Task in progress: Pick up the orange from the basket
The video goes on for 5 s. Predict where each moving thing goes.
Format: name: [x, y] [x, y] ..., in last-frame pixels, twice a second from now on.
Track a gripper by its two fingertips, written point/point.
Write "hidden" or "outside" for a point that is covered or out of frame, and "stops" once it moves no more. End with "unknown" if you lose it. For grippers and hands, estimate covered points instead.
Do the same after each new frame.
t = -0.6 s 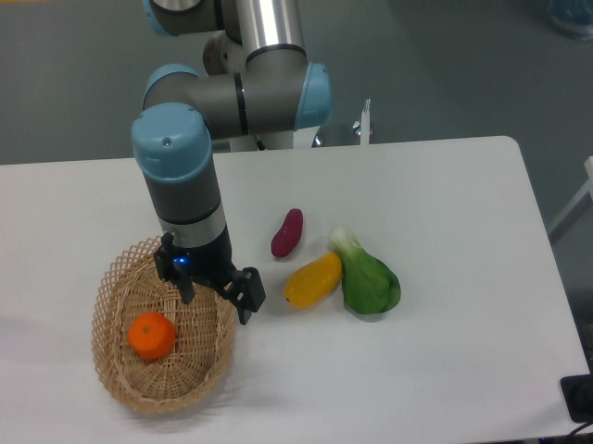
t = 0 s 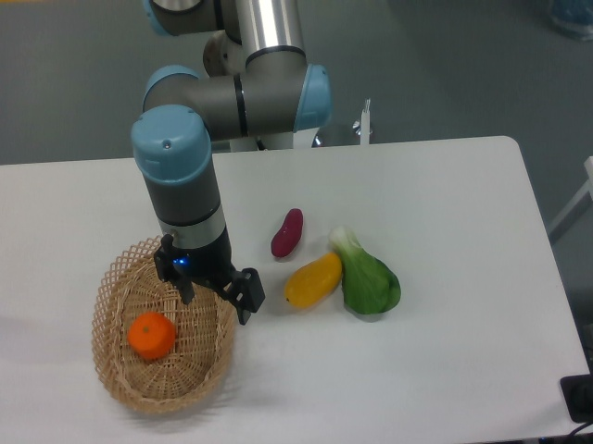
orange: [152, 335] [152, 335] [152, 335] [152, 335] [151, 336] [151, 336] [150, 337] [147, 338] [178, 327] [220, 311] [258, 297]
gripper: [244, 319]/[192, 301] [239, 323]/[186, 307] [237, 334]/[184, 319] [202, 342]/[151, 328] [175, 333]/[126, 318] [172, 338]/[124, 324] [169, 339]/[129, 327] [163, 339]/[133, 330] [186, 331]/[155, 320] [256, 305]/[225, 291] [283, 297]/[251, 283]

